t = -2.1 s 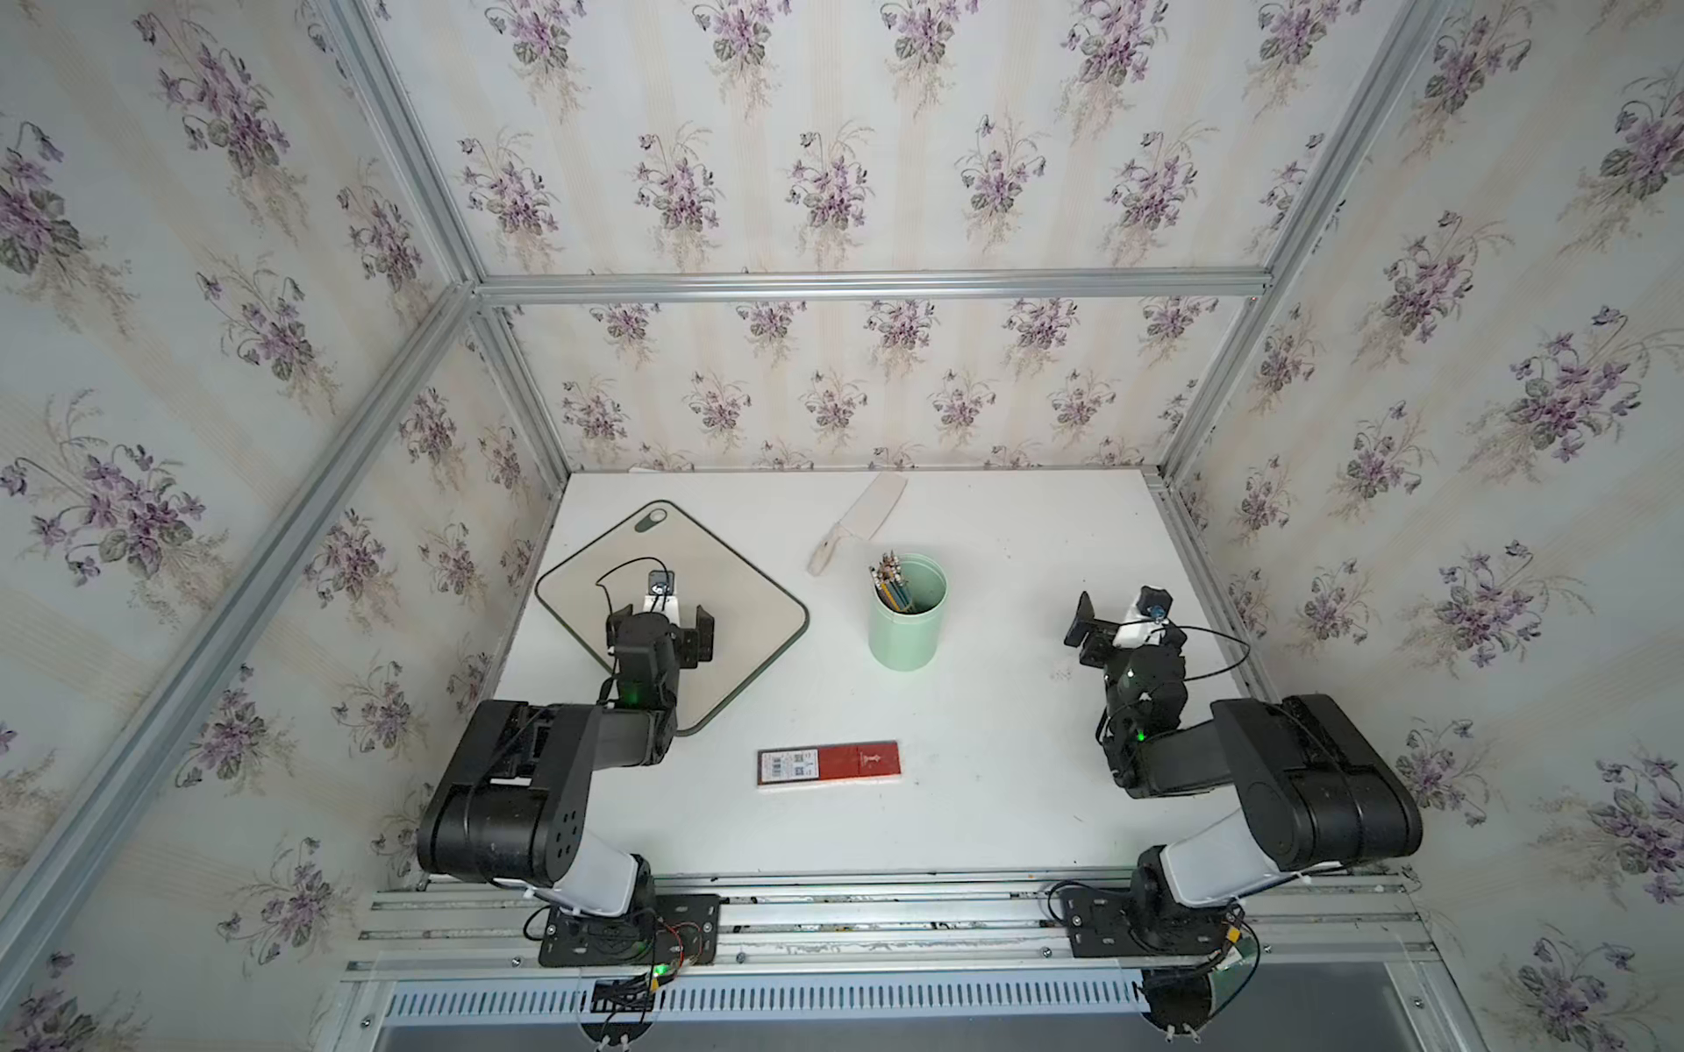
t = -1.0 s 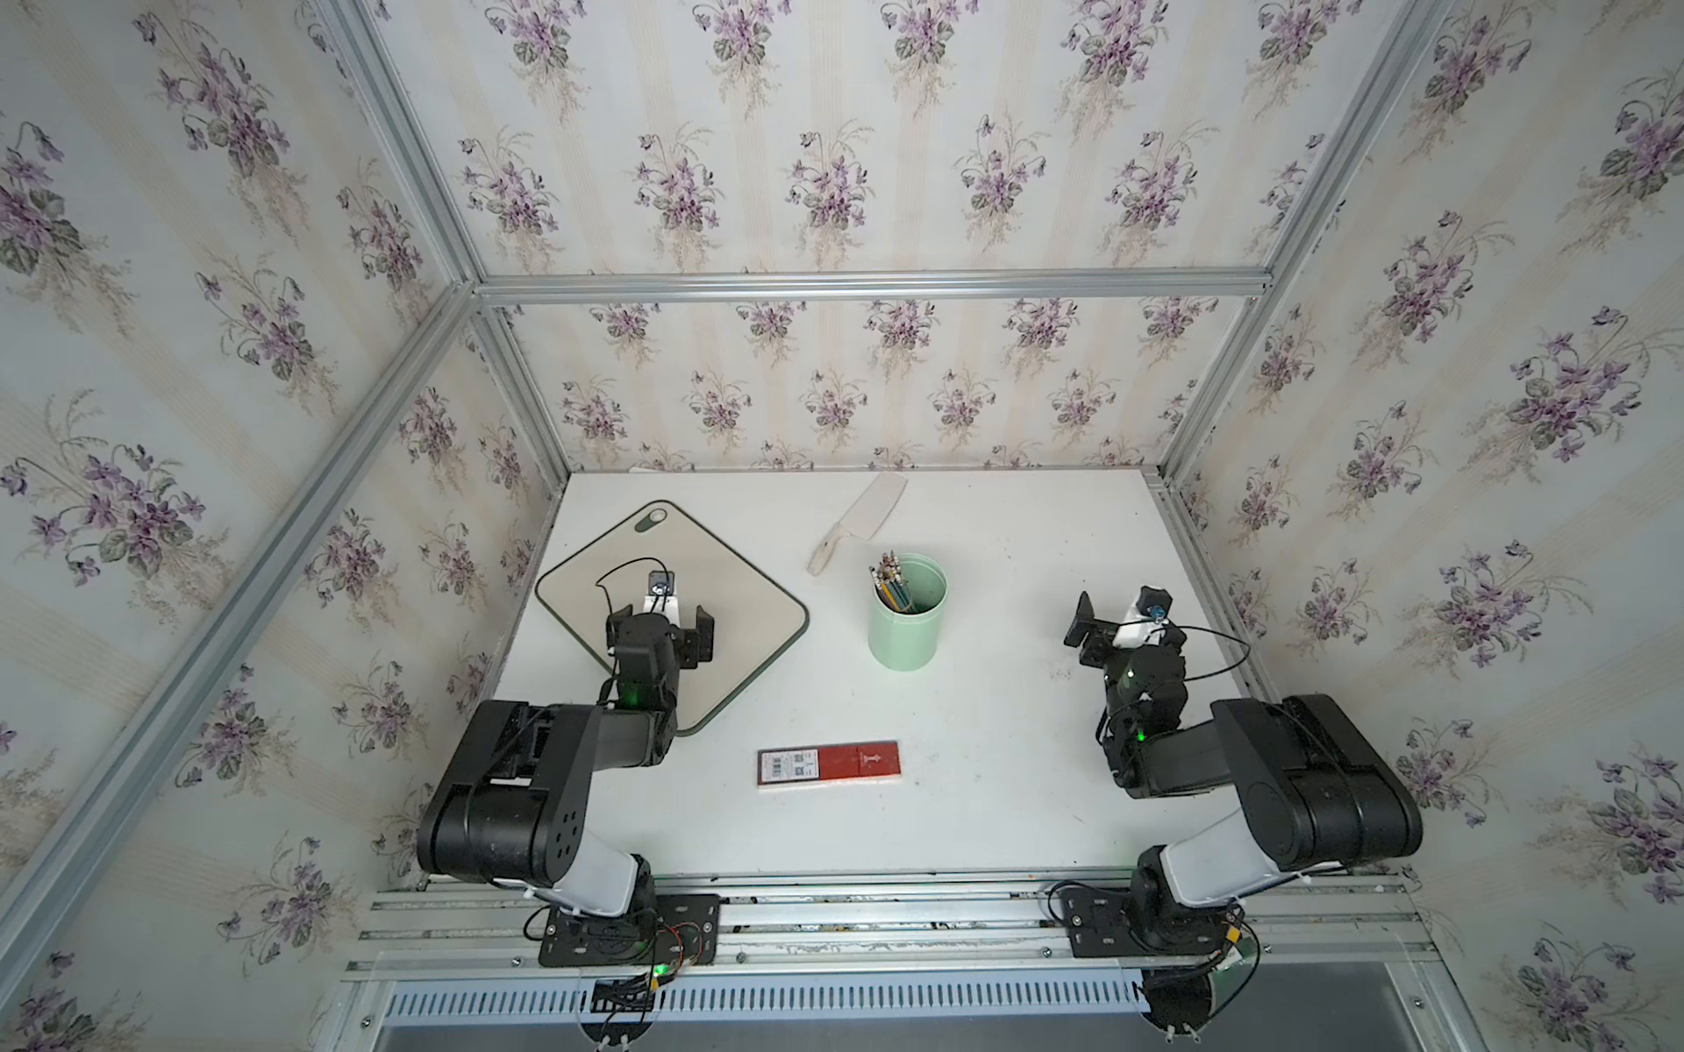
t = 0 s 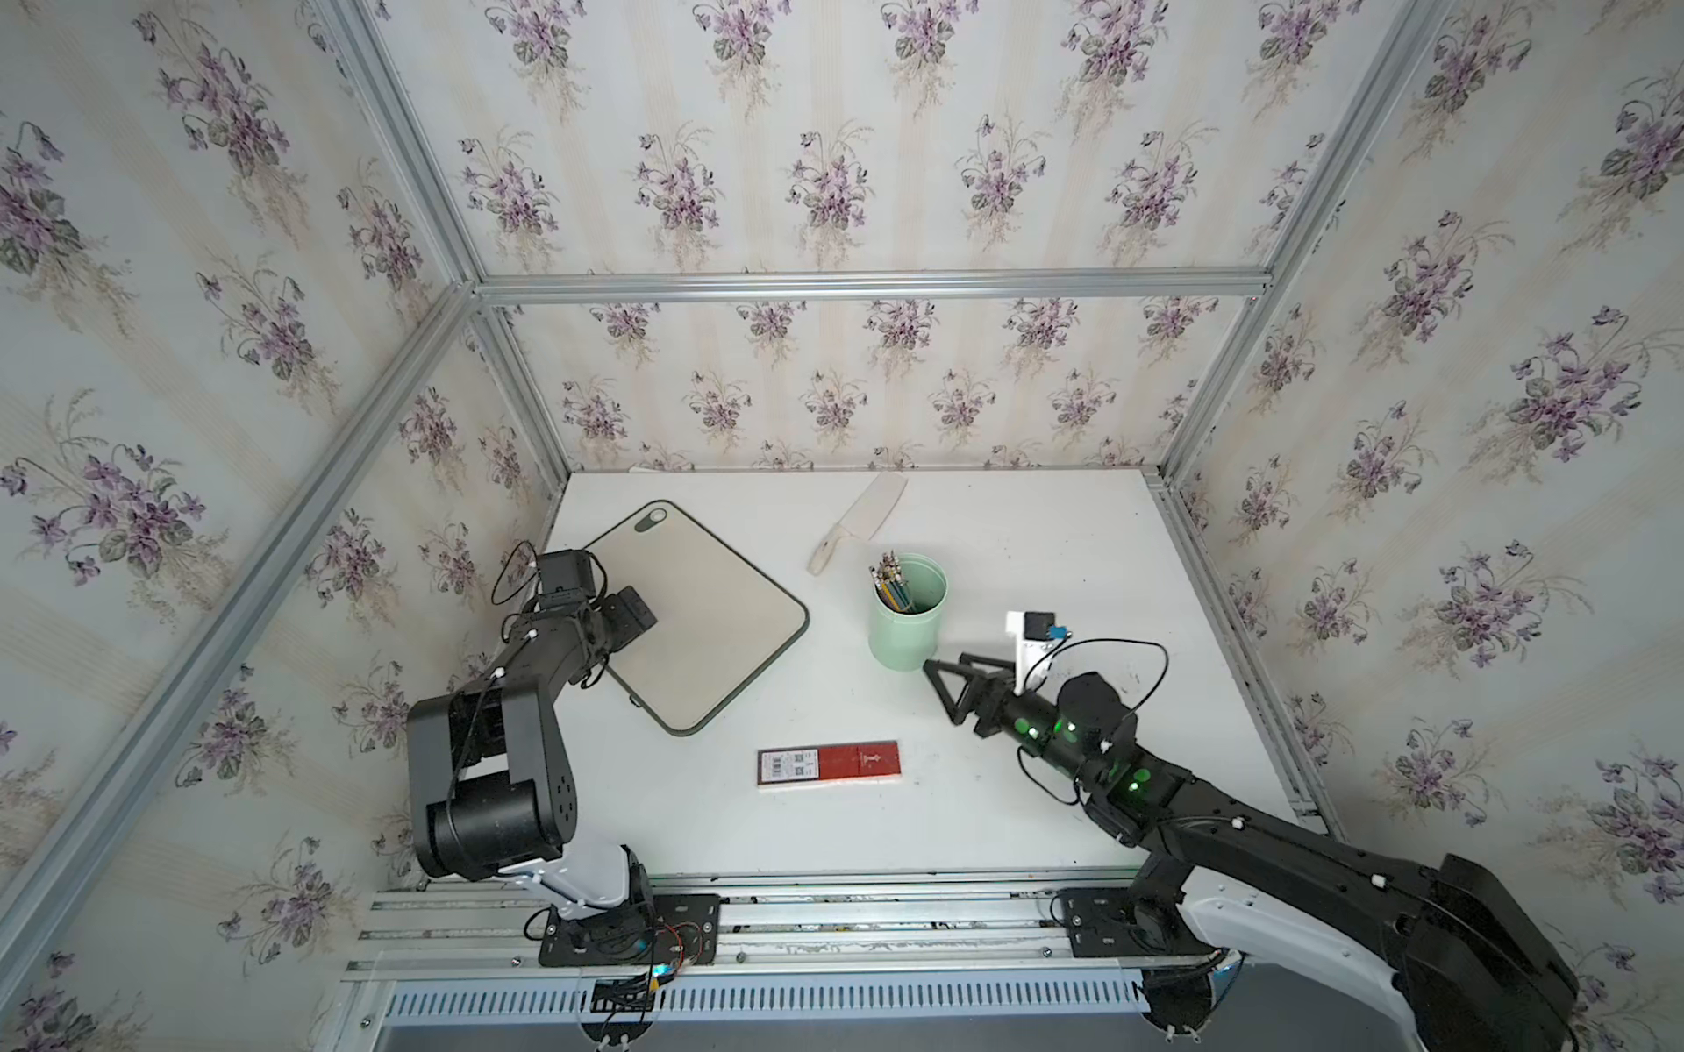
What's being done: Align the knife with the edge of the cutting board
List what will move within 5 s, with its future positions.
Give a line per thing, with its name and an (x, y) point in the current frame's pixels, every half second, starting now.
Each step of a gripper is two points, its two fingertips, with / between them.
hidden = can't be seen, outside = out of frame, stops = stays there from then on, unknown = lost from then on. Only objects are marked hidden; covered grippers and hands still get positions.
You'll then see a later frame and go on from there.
beige cutting board: (674, 615) (674, 615) (674, 615) (674, 615) (674, 615) (674, 615) (674, 615) (674, 615) (676, 616) (693, 625) (727, 642)
robot's left gripper: (588, 654)/(639, 615) (609, 658)/(659, 621) (605, 563)/(658, 535) (640, 530)/(686, 506) (656, 518)/(699, 493) (655, 524)/(698, 499) (630, 526)/(674, 499) (579, 520)/(626, 494) (568, 546)/(614, 517) (580, 562)/(625, 531) (606, 616)/(650, 580)
robot's right gripper: (930, 659)/(963, 651) (852, 729)/(886, 715) (850, 723)/(886, 710) (857, 734)/(893, 719) (861, 747)/(898, 731) (850, 746)/(888, 730) (840, 747)/(878, 731) (825, 755)/(863, 736) (810, 751)/(853, 730) (803, 731)/(855, 709) (818, 721)/(872, 711)

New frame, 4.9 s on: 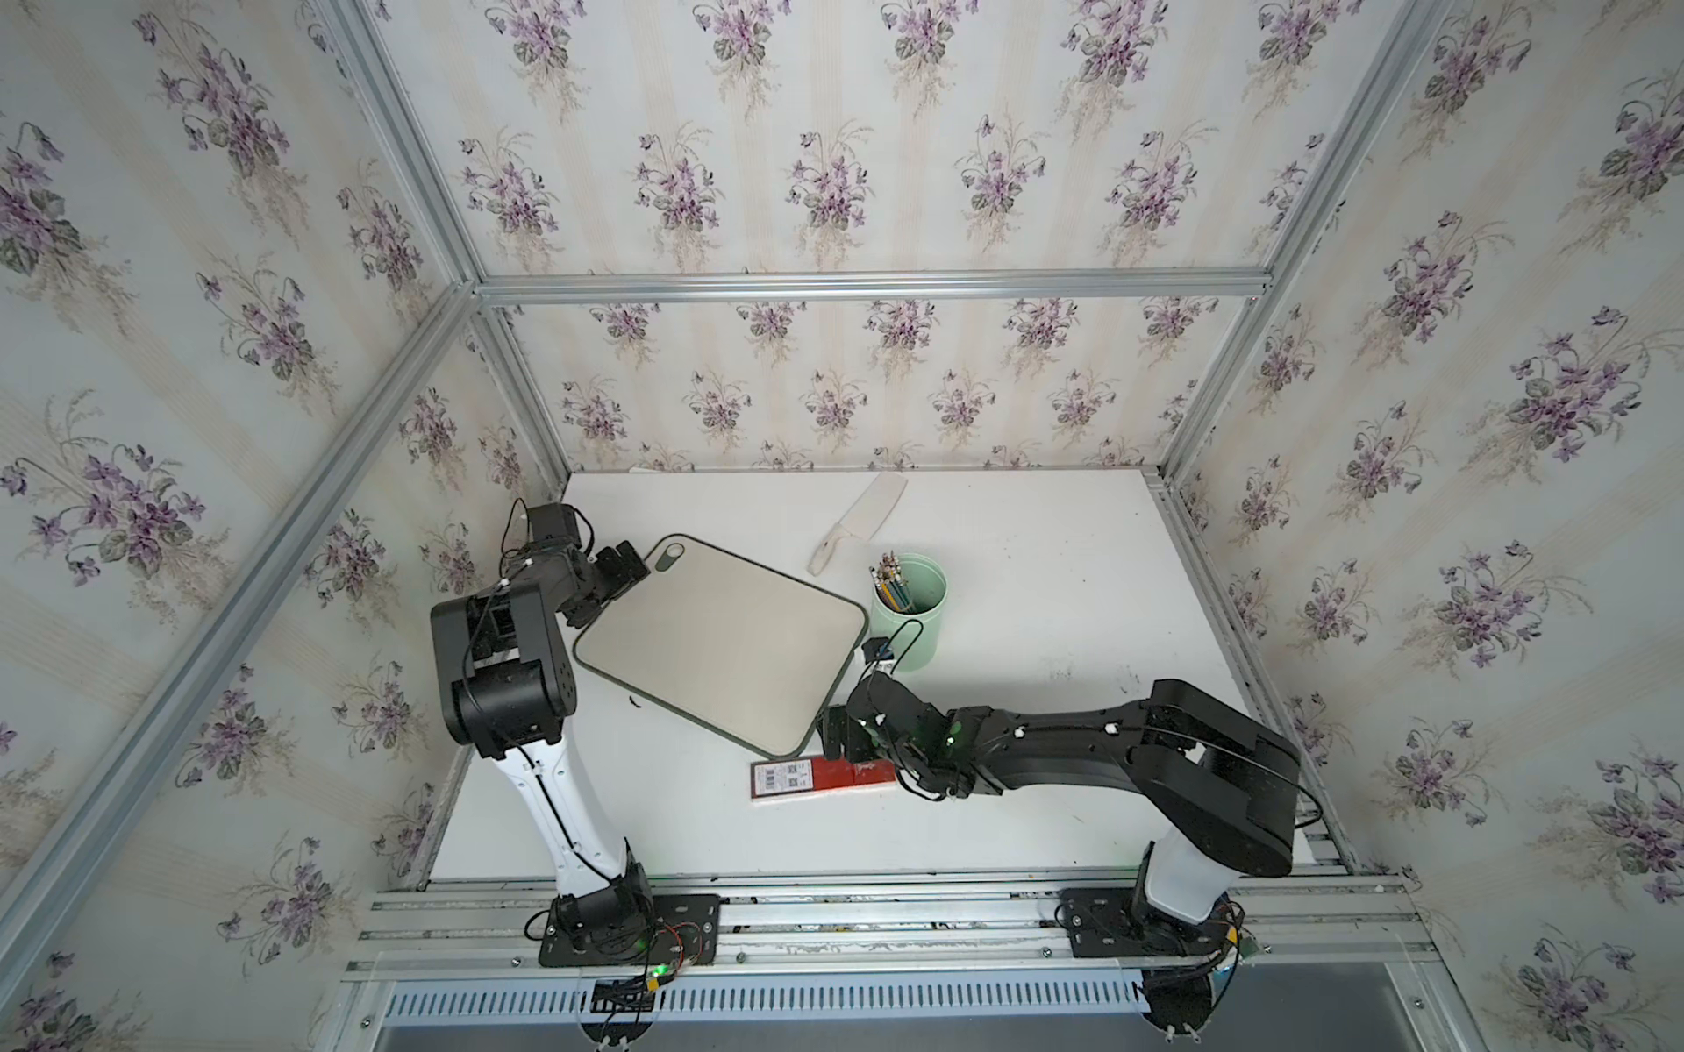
beige cutting board: (721, 642) (750, 644) (803, 652) (881, 652) (897, 652) stops
green pencil cup: (908, 610) (929, 618) (984, 623) (1071, 621) (1081, 615) (1089, 592) stops
robot's left gripper: (602, 611)/(646, 575) (629, 628)/(673, 594) (675, 664)/(722, 633) (753, 681)/(803, 664) (762, 680)/(813, 664) (755, 650)/(806, 634) (765, 614)/(813, 598) (768, 600)/(816, 585) (713, 642)/(769, 624) (714, 711)/(769, 691) (717, 715)/(770, 696)
robot's right gripper: (815, 720)/(869, 709) (826, 745)/(876, 732) (854, 715)/(908, 709) (934, 672)/(987, 681) (1005, 633)/(1058, 654) (1040, 593)/(1089, 621) (1038, 605)/(1087, 632) (1004, 631)/(1050, 651) (880, 575)/(929, 581) (817, 546)/(863, 550) (821, 551)/(857, 552)

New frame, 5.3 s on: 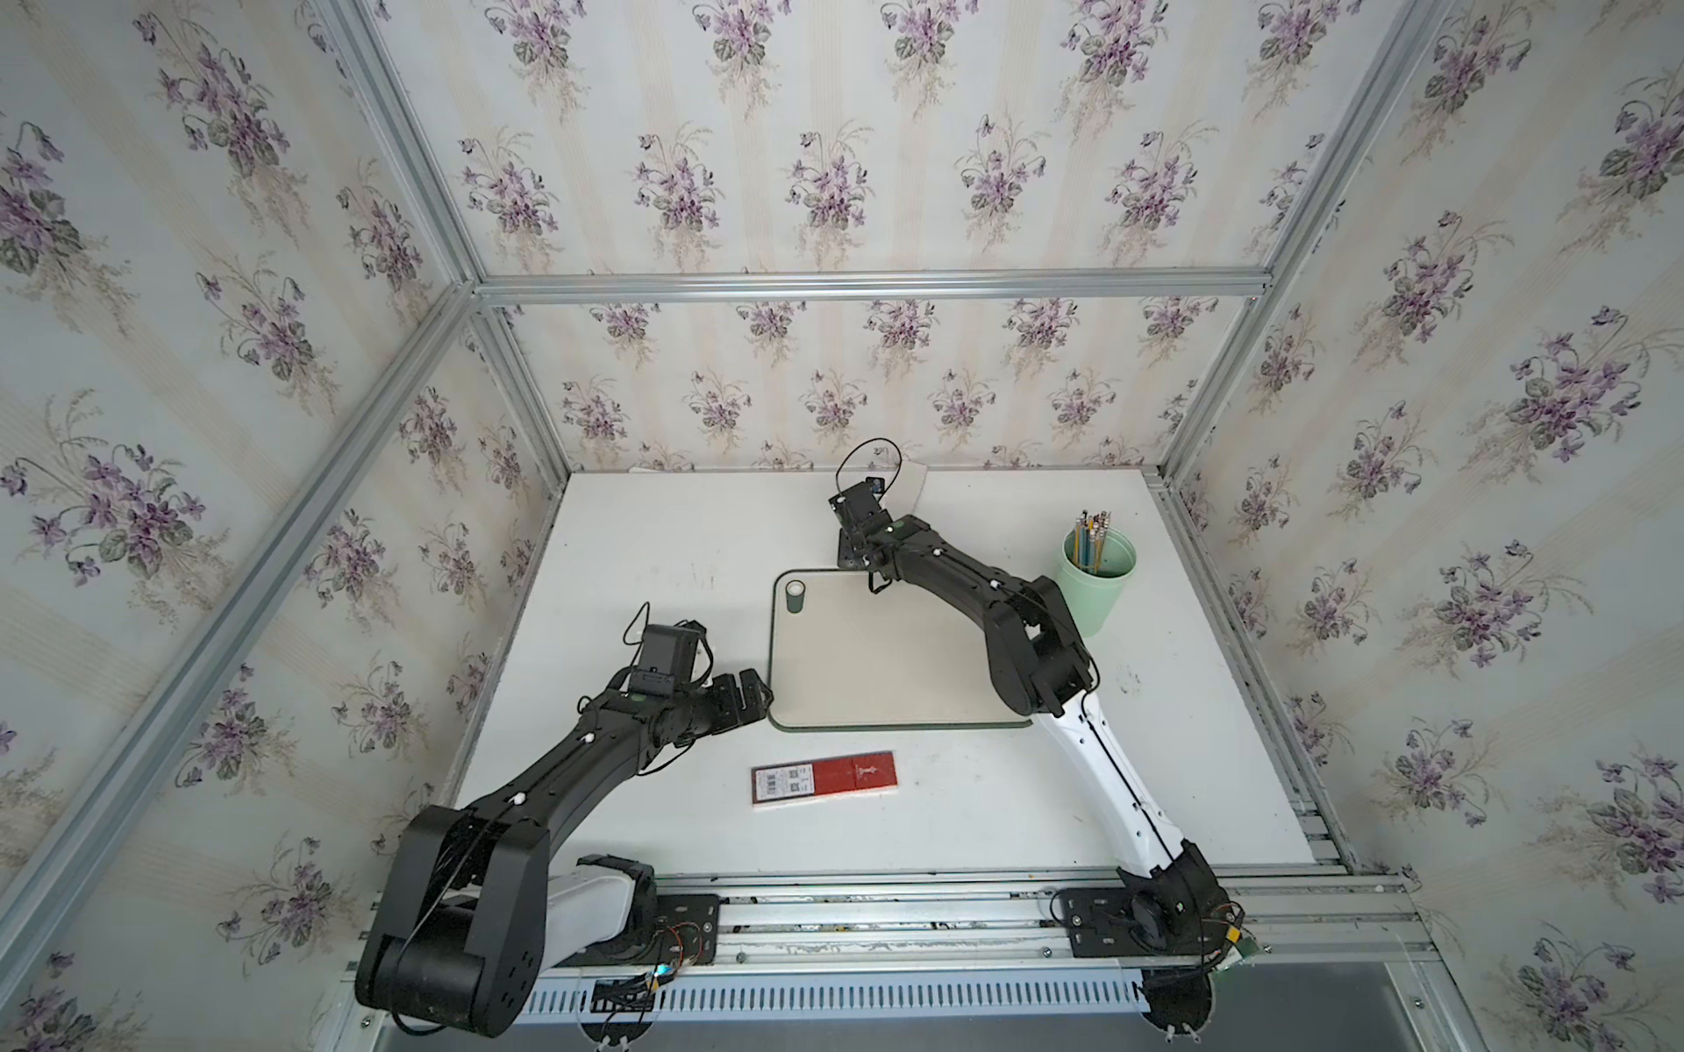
cream knife: (889, 510) (915, 510) (931, 514) (947, 577) (971, 647) (994, 682) (997, 690) (1000, 701) (1006, 711) stops
robot's right gripper: (849, 546)/(874, 547) (887, 552)/(902, 554) (905, 546)/(921, 547) (936, 616)/(952, 616) (956, 698)/(972, 696) (981, 750)/(998, 748) (975, 764)/(992, 761) (980, 768)/(998, 767) (988, 784)/(1006, 783) stops

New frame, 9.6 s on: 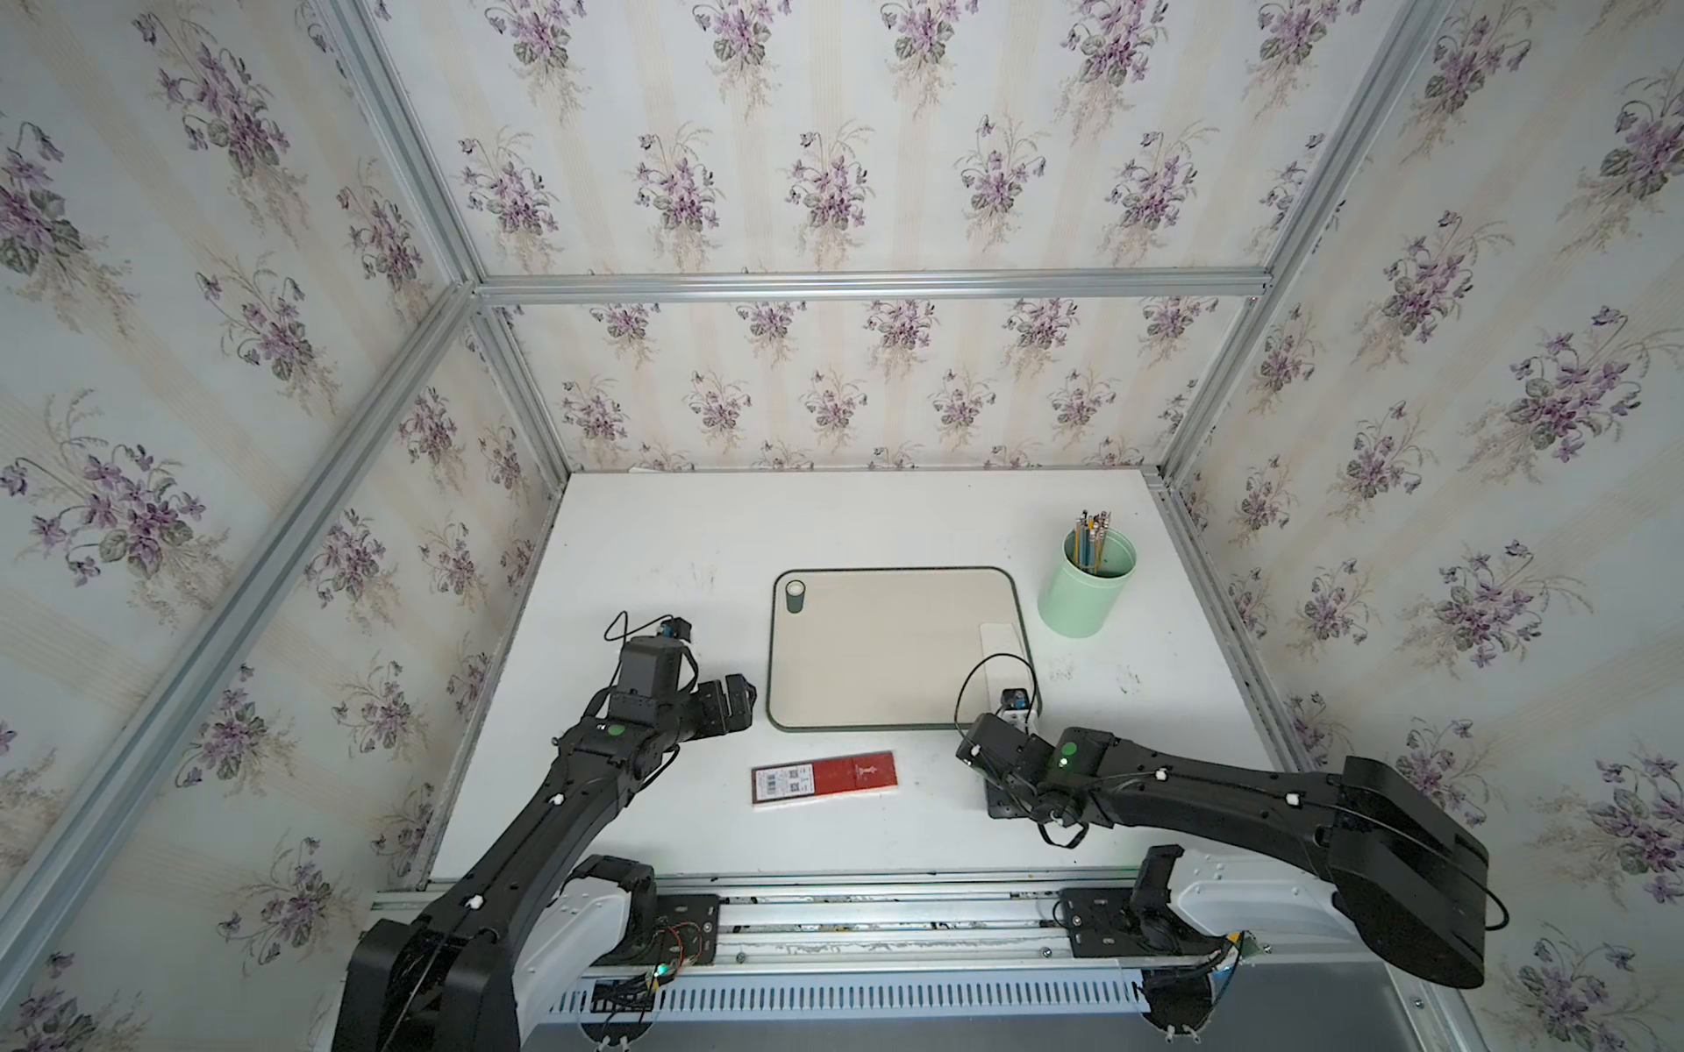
robot's right gripper: (996, 782)/(1019, 780) (996, 780)/(1015, 778) (983, 768)/(1010, 767) (990, 752)/(1011, 752) (994, 747)/(1009, 747) stops

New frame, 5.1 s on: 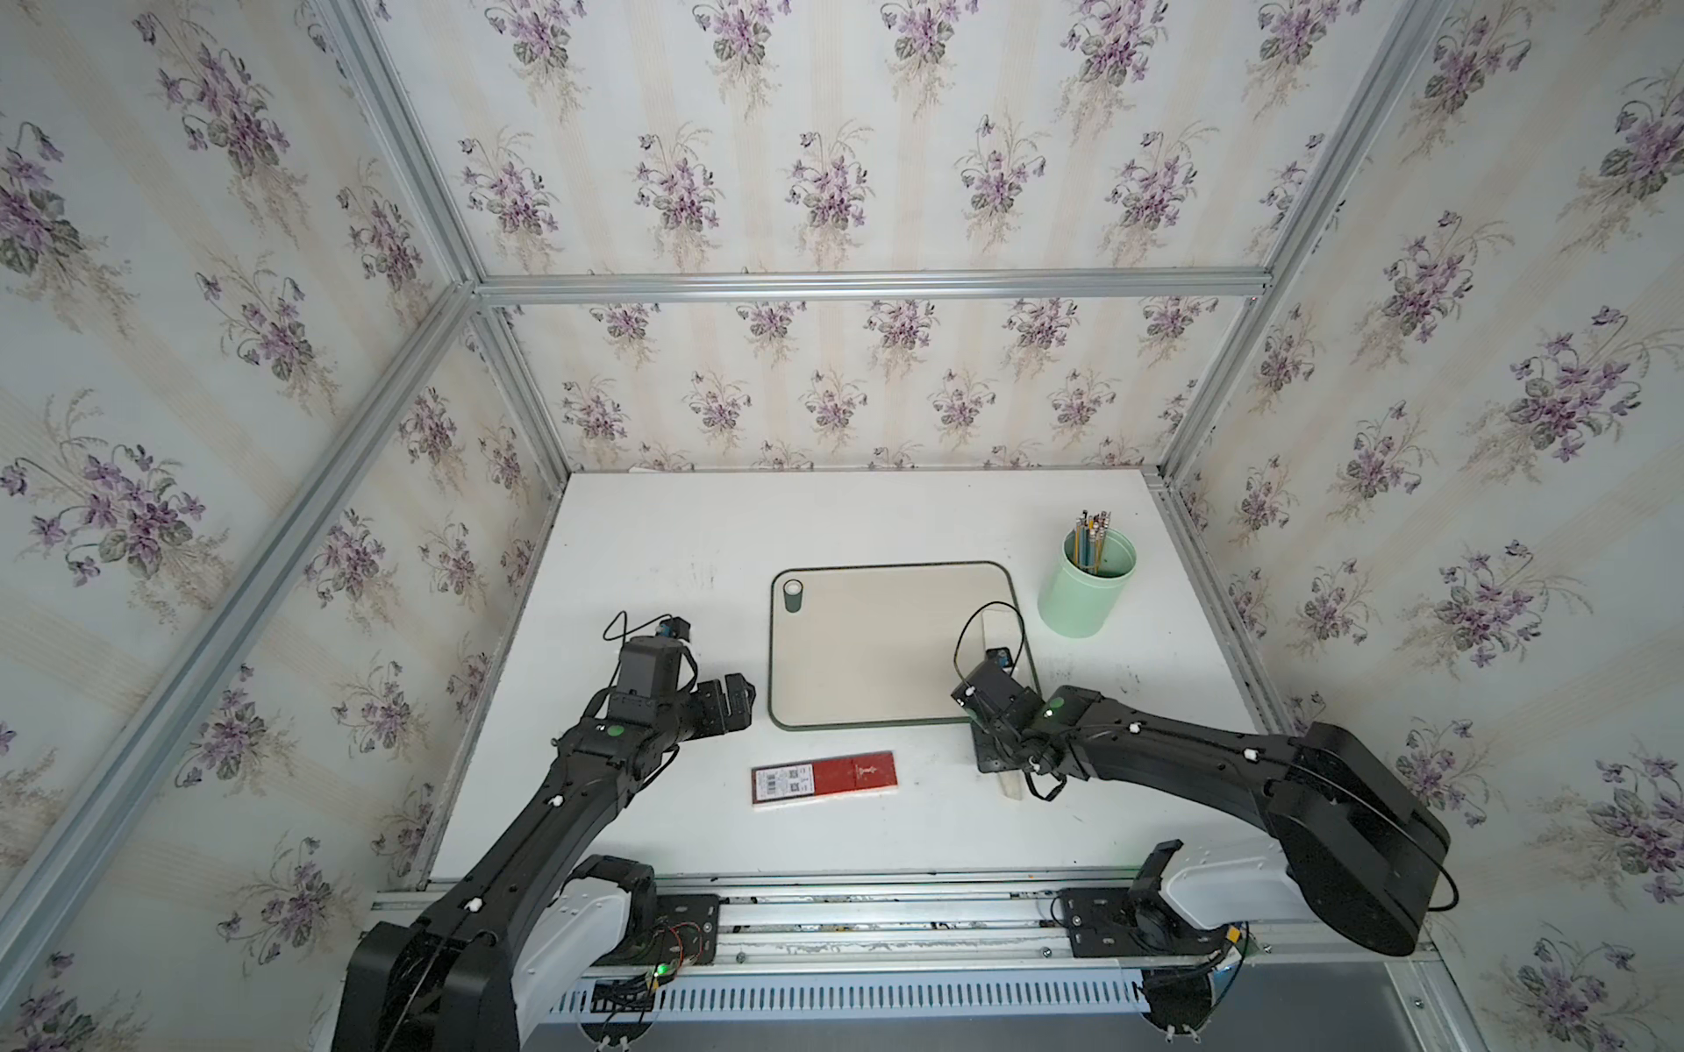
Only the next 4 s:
robot's left gripper: (694, 703)/(753, 691) (693, 701)/(752, 689) (673, 666)/(735, 654) (641, 633)/(708, 624) (624, 617)/(691, 614) (624, 607)/(690, 606) (642, 606)/(705, 611) stops
robot's right gripper: (989, 737)/(1006, 734) (974, 719)/(1009, 713) (1006, 656)/(1052, 656) (1064, 629)/(1106, 638) (1064, 604)/(1102, 608) (1067, 582)/(1108, 583) (1076, 595)/(1141, 600) stops

